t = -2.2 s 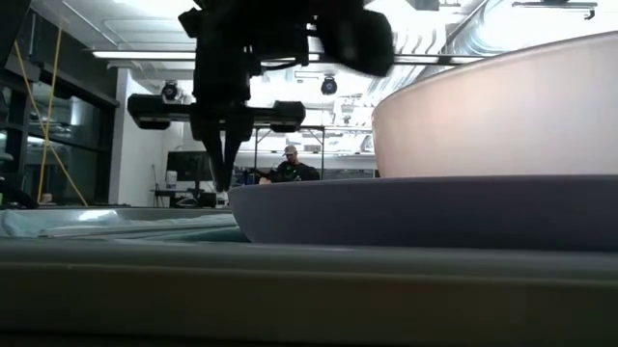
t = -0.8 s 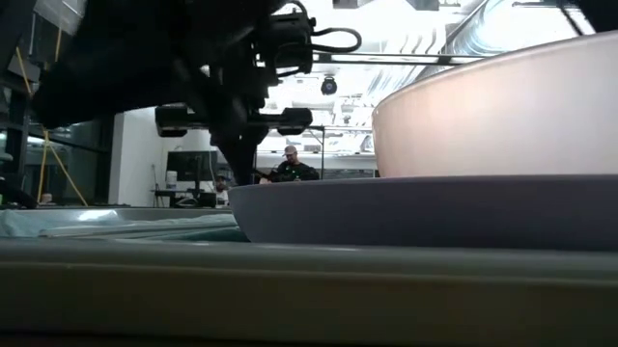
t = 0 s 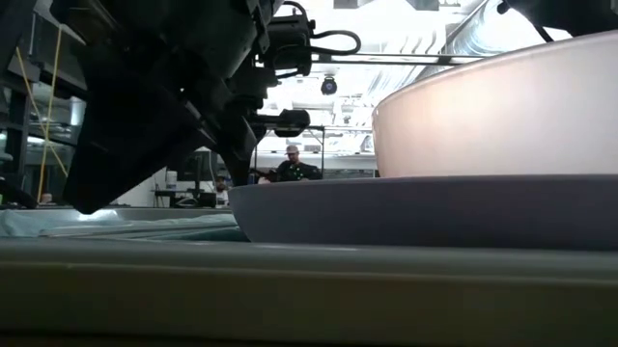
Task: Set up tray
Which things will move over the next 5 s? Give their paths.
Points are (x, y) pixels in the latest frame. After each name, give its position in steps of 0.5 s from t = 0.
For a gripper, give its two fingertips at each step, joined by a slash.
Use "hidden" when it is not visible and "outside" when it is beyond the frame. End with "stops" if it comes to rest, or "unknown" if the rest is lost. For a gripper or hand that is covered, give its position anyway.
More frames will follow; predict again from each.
light blue wrapped napkin: (135, 228) (135, 228) (135, 228) (135, 228) (136, 228) (142, 229) (152, 230) stops
robot's left gripper: (241, 188)/(241, 188) (241, 189)/(241, 189) (237, 189)/(237, 189) (238, 189)/(237, 190) (238, 189)/(237, 189) (251, 189)/(242, 189) (252, 188)/(242, 189) (252, 188)/(242, 189) (245, 189)/(236, 190) (189, 203)/(188, 203) (237, 207)/(231, 208)
robot's right gripper: (71, 204)/(71, 204) (48, 248)/(48, 248) (43, 257)/(43, 257) (4, 223)/(4, 223) (52, 242)/(52, 242) (35, 270)/(35, 270) (20, 308)/(20, 308) (23, 195)/(23, 195) (123, 52)/(123, 52) outside outside

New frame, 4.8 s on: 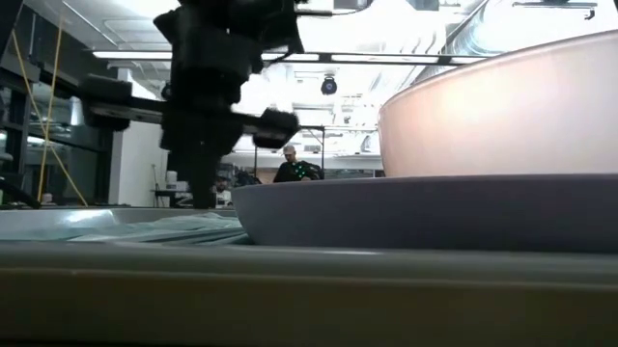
light blue wrapped napkin: (156, 230) (156, 230) (154, 231) (145, 231) (133, 231) (125, 232) stops
robot's left gripper: (202, 207)/(201, 207) (236, 210)/(234, 211) (245, 229)/(242, 229) (241, 228)/(241, 228) (204, 232)/(201, 233) (160, 235)/(154, 237) (136, 226)/(133, 226) (171, 158)/(156, 159) (186, 63)/(177, 63) outside outside
robot's right gripper: outside outside outside outside outside outside outside outside outside (85, 63)/(85, 63) (61, 164)/(61, 164)

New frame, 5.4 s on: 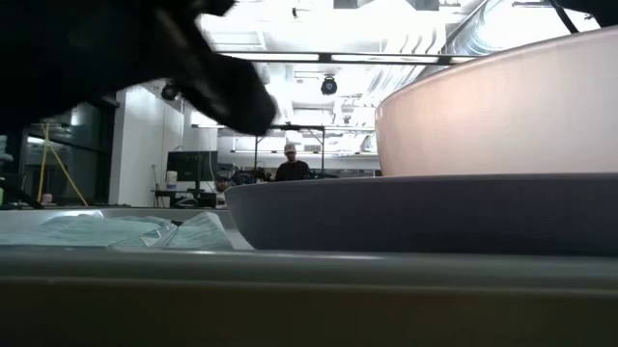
robot's right gripper: outside outside outside outside outside outside outside outside (161, 174)/(161, 174) (283, 131)/(283, 131) (290, 172)/(293, 173)

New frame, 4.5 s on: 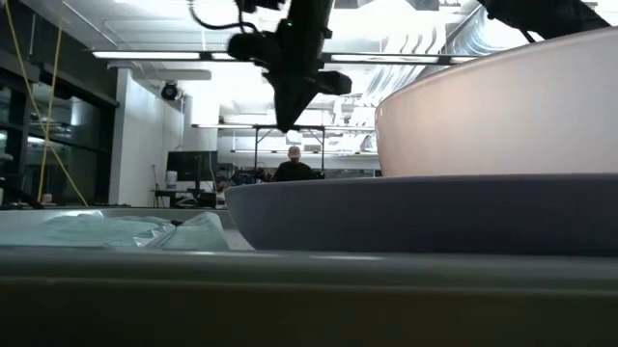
robot's right gripper: (283, 131)/(283, 131) (290, 172)/(293, 173) (288, 199)/(304, 205) (290, 202)/(306, 207) (286, 214)/(302, 220) (286, 218)/(303, 222) (285, 221)/(302, 224) (279, 231)/(295, 233) (273, 243)/(280, 244) (282, 245)/(282, 246) (307, 223)/(307, 223)

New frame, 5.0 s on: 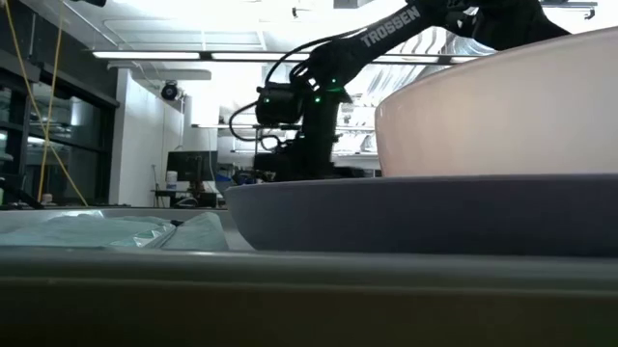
metal fork: hidden hidden (274, 126) (207, 48) (148, 120) (99, 179) (92, 182) (89, 203) (97, 217) (101, 225) (104, 230)
robot's right gripper: (307, 223)/(307, 223) (307, 185)/(307, 185) (267, 125)/(267, 125) (197, 54)/(197, 54) (81, 98)/(81, 98) (107, 174)/(107, 174) (118, 184)/(118, 184) (116, 201)/(116, 201) (120, 208)/(120, 208) (118, 209)/(120, 210) (94, 192)/(117, 204)

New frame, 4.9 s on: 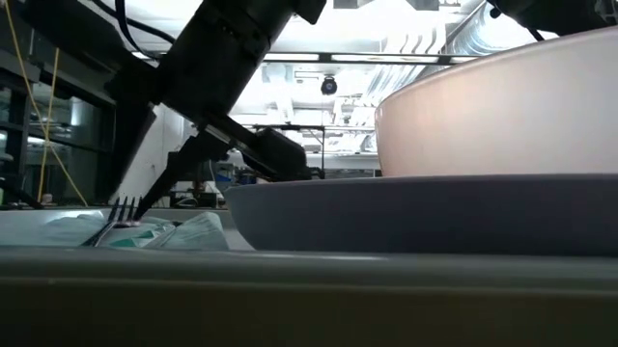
robot's left gripper: outside outside outside (125, 22)/(119, 20) (161, 73)/(161, 71) (191, 137)/(191, 137) (211, 175)/(207, 176) (213, 199)/(212, 202) (220, 210)/(220, 213) (216, 220)/(216, 222) (214, 221)/(214, 221)
robot's right gripper: (107, 201)/(128, 211) (84, 136)/(101, 148) (228, 41)/(233, 44) (365, 13)/(365, 13) outside outside outside outside outside stops

